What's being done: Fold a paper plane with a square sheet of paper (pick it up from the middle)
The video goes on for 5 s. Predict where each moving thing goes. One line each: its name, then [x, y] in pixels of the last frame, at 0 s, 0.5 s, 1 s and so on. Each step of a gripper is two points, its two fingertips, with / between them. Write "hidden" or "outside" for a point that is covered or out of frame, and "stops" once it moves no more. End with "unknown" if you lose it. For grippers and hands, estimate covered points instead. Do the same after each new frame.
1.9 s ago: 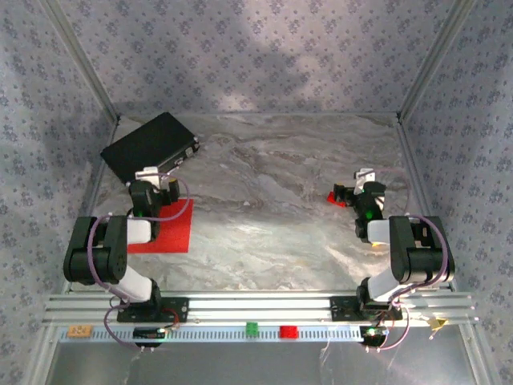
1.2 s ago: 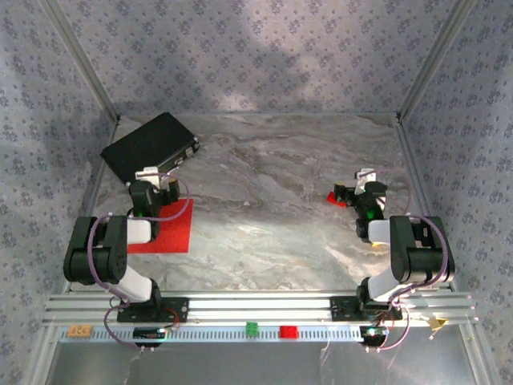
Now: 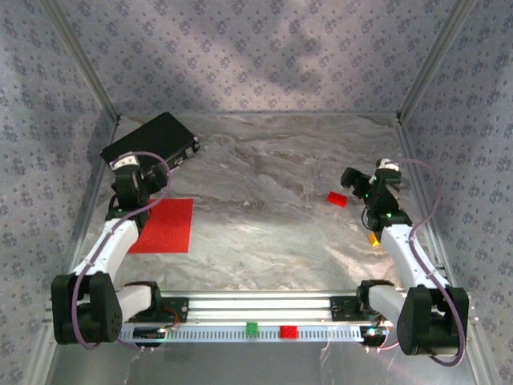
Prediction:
red square sheet of paper: [161, 225] [161, 225] [161, 225] [168, 224] [193, 226] [205, 229] [206, 229] [239, 226] stops
robot's left gripper: [129, 180]/[156, 168] [144, 201]/[168, 187] [153, 218]/[176, 202] [165, 227]/[187, 211] [196, 227]/[216, 210] [195, 219]/[220, 209] [202, 228]/[226, 220] [234, 224]/[258, 219] [220, 215]/[247, 212] [218, 220]/[244, 217] [223, 224]/[250, 224]
robot's right gripper: [350, 172]/[376, 183] [312, 201]/[333, 211] [313, 206]/[335, 216] [310, 208]/[332, 218] [309, 205]/[329, 217] [305, 205]/[324, 218] [301, 208]/[319, 221] [311, 203]/[328, 217] [313, 207]/[329, 221] [306, 208]/[324, 222] [303, 206]/[322, 221]

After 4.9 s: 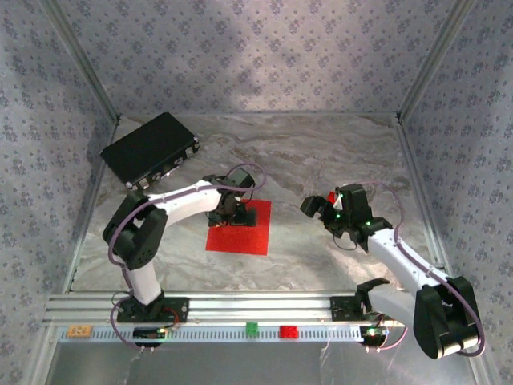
red square sheet of paper: [239, 226] [239, 226] [239, 226] [239, 226] [239, 226] [240, 226] [246, 223] [258, 211] [272, 211] [276, 214] [276, 217]
robot's left gripper: [222, 224]/[249, 224] [222, 226]/[250, 227] [223, 225]/[250, 227] [223, 226]/[250, 227] [224, 226]/[250, 227] [225, 226]/[250, 227] [234, 222]/[246, 222] [249, 212]/[259, 209] [266, 214]/[272, 209] [267, 218]/[273, 213] [265, 221]/[274, 215]
robot's right gripper: [303, 207]/[322, 221] [303, 208]/[322, 222] [304, 208]/[323, 222] [305, 208]/[324, 222] [306, 206]/[325, 221] [306, 206]/[325, 221] [313, 204]/[333, 219] [318, 199]/[338, 216] [315, 197]/[332, 211] [308, 200]/[325, 214] [303, 197]/[321, 212]

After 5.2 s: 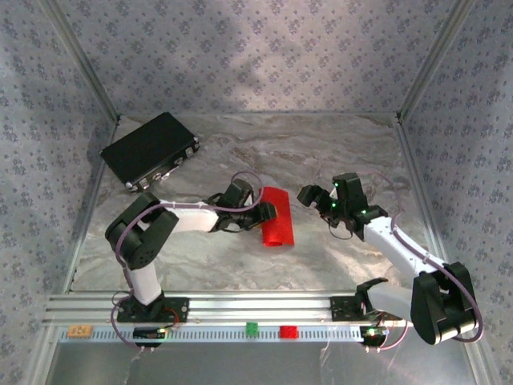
red square sheet of paper: [277, 217] [269, 218] stops
robot's left gripper: [263, 221]/[274, 215] [252, 221]/[264, 218] [247, 220]/[258, 217] [248, 221]/[258, 219] stops
robot's right gripper: [300, 197]/[318, 211] [296, 196]/[312, 209] [296, 198]/[311, 209] [296, 199]/[310, 210] [295, 200]/[310, 211] [295, 200]/[310, 212] [295, 202]/[310, 213] [294, 203]/[309, 214] [292, 205]/[306, 216] [288, 210]/[296, 215] [285, 211]/[291, 215]

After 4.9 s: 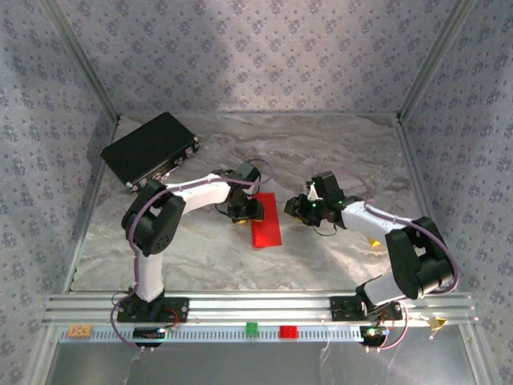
red square sheet of paper: [265, 220] [265, 220] [265, 220] [265, 220] [266, 220] [274, 220] stops
robot's left gripper: [247, 222]/[259, 221] [247, 222]/[259, 221] [247, 223]/[259, 221] [247, 223]/[259, 222] [247, 223]/[259, 221] [252, 214]/[265, 211] [272, 205]/[272, 205] [272, 212]/[272, 212] [265, 219]/[265, 219] [266, 212]/[266, 212] [264, 211]/[264, 211]
robot's right gripper: [285, 211]/[292, 215] [280, 214]/[282, 215] [272, 215]/[272, 215] [269, 216]/[269, 216] [271, 219]/[271, 219] [279, 220]/[279, 220] stops

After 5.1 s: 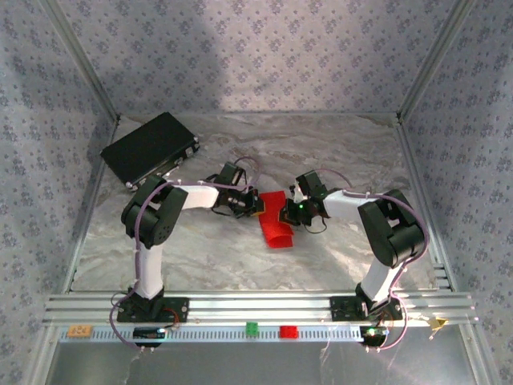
robot's left gripper: [264, 211]/[264, 211] [266, 205]/[266, 205] [264, 206]/[264, 206] [264, 204]/[264, 204] [262, 204]/[262, 204] [257, 197]/[257, 197] [253, 189]/[253, 189] [268, 202]/[268, 202] [271, 220]/[271, 220] [267, 227]/[267, 227] [272, 223]/[272, 223]

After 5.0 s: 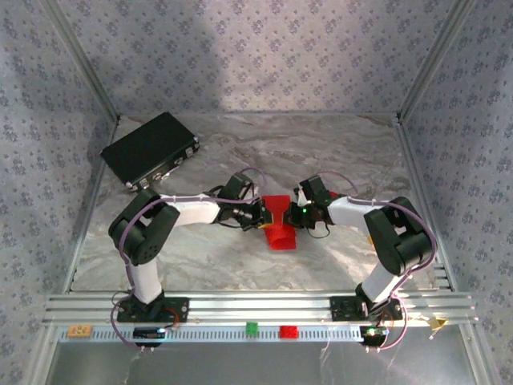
robot's left gripper: [273, 223]/[273, 223] [270, 233]/[270, 233] [273, 232]/[273, 232] [270, 238]/[270, 238] [273, 234]/[273, 234] [270, 242]/[270, 242] [268, 242]/[268, 242] [274, 243]/[274, 243] [269, 252]/[269, 252] [267, 211]/[267, 211] [270, 200]/[270, 200]
robot's right gripper: [285, 221]/[285, 221] [285, 221]/[285, 221] [286, 221]/[286, 221] [286, 221]/[286, 221] [286, 221]/[286, 221] [286, 221]/[286, 221] [286, 221]/[286, 221] [286, 221]/[286, 222] [286, 222]/[286, 222] [289, 207]/[292, 208] [297, 229]/[303, 233]

